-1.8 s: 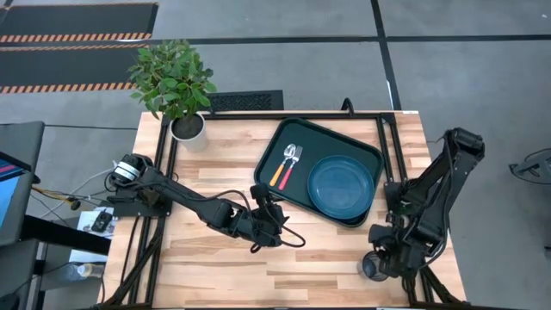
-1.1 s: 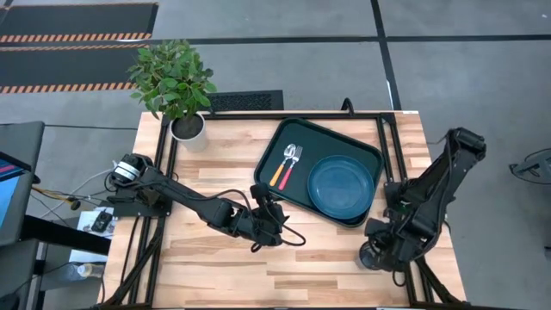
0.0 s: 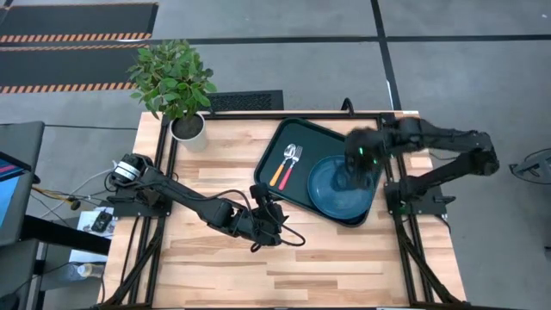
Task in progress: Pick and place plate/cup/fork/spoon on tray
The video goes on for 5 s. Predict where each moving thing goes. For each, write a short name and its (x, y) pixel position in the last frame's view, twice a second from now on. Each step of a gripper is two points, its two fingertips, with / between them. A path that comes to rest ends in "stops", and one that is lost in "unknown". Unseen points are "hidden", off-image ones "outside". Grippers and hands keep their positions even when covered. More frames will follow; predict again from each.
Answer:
transparent gray cup: (347, 178) (349, 142) (360, 132) (347, 136) (340, 137) stops
left gripper: (288, 216)/(279, 234) (288, 216)/(279, 234) (288, 216)/(279, 234) (288, 216)/(279, 234) (288, 216)/(279, 234) (288, 216)/(279, 234) (288, 216)/(279, 234) (288, 216)/(279, 234) (288, 219)/(280, 237) (300, 212)/(301, 232) (281, 205)/(288, 220)
right gripper: (349, 172)/(356, 183) (348, 135)/(357, 145) (356, 125)/(365, 134) (344, 127)/(352, 136) (337, 127)/(346, 137) (335, 127)/(346, 137) (335, 127)/(348, 138) (336, 126)/(349, 138) (351, 128)/(361, 139) (355, 159)/(358, 170) (344, 187)/(345, 195)

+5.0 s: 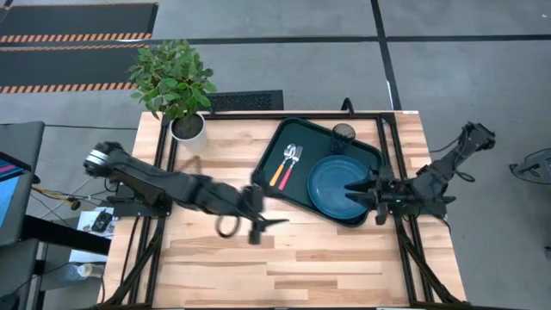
left gripper: (281, 205)/(288, 220) (235, 172)/(235, 188) (226, 173)/(224, 189) (224, 177)/(223, 190) (226, 183)/(226, 198) (215, 174)/(214, 189) (215, 189)/(212, 207) stops
right gripper: (344, 187)/(345, 195) (349, 182)/(350, 191) (361, 164)/(363, 173) (348, 177)/(349, 185) (343, 177)/(343, 184) stops

